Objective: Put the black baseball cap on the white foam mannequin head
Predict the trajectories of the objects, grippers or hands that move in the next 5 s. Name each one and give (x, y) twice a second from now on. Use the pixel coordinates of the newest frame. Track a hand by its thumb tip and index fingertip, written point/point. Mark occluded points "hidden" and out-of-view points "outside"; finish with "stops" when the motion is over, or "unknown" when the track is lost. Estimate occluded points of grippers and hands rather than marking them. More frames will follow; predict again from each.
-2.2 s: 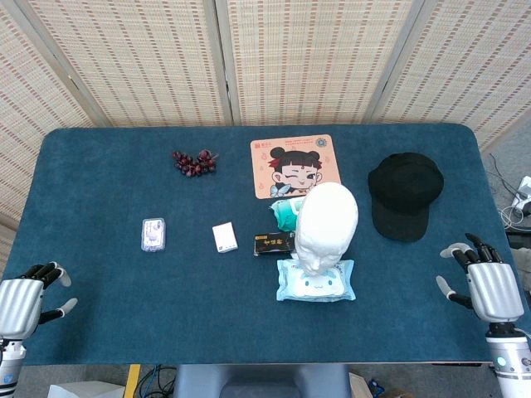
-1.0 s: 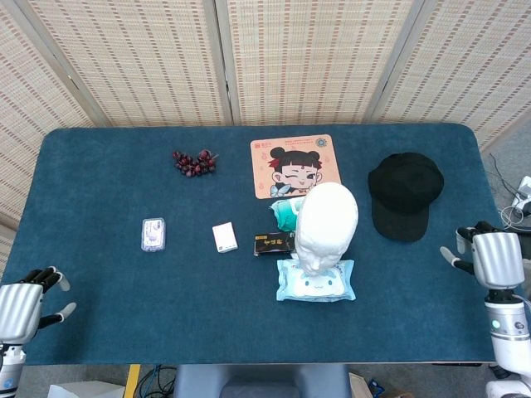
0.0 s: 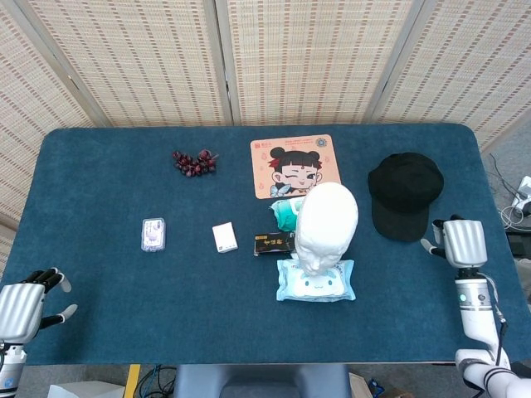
black baseball cap: (405, 195) (405, 195) (405, 195) (405, 195) (405, 194) (405, 191) (405, 184) (404, 182) (406, 182) (409, 170) (412, 162)
right robot hand: (421, 240)/(438, 242) (412, 245)/(426, 245) (407, 245)/(421, 245) (402, 243)/(416, 242) (400, 242)/(414, 239) (400, 237)/(413, 234) (399, 230)/(411, 223) (399, 227)/(407, 212) (401, 226)/(407, 204) (409, 211)/(415, 193) (418, 198)/(422, 185)

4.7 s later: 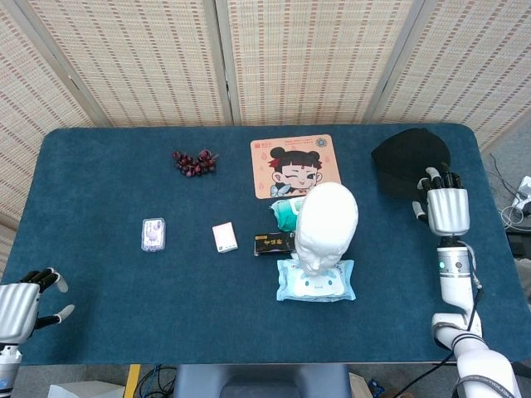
black baseball cap: (411, 164) (413, 160) (416, 160) (419, 154) (412, 161) (399, 158) (382, 151) (356, 158) (344, 169) (339, 180) (327, 195)
right robot hand: (414, 202)/(419, 187) (421, 195)/(424, 184) (423, 193)/(427, 187) (430, 183)/(434, 177) (428, 172)/(431, 166) (420, 167)/(423, 161) (400, 170)/(402, 162) (374, 184)/(374, 176) (365, 200)/(363, 192) (358, 213)/(357, 207) (351, 230)/(348, 223)

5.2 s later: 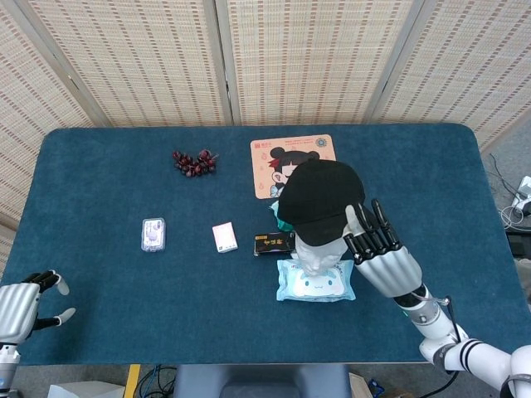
black baseball cap: (322, 201) (324, 206) (327, 229) (323, 221) (320, 217) (322, 221) (324, 226) (324, 229) (328, 237) stops
right robot hand: (348, 236)/(345, 230) (342, 254)/(339, 248) (334, 272)/(331, 266) (337, 273)/(334, 267) (339, 274)/(336, 269) (344, 276)/(341, 272) (349, 278)/(346, 273) (351, 279)/(348, 274) (352, 282)/(347, 270) (359, 287)/(346, 264) (381, 282)/(371, 248)

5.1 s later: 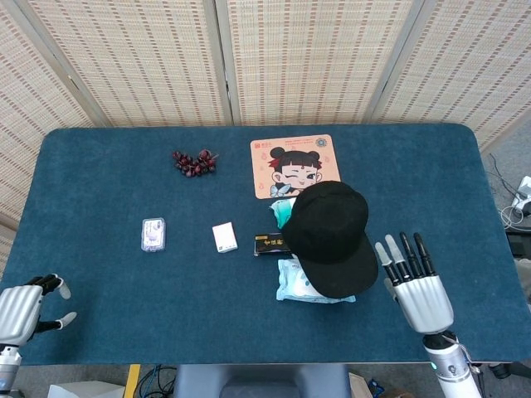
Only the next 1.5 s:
right robot hand: (387, 280)/(377, 244) (425, 277)/(434, 234) (448, 269)/(468, 228) (453, 267)/(474, 227)

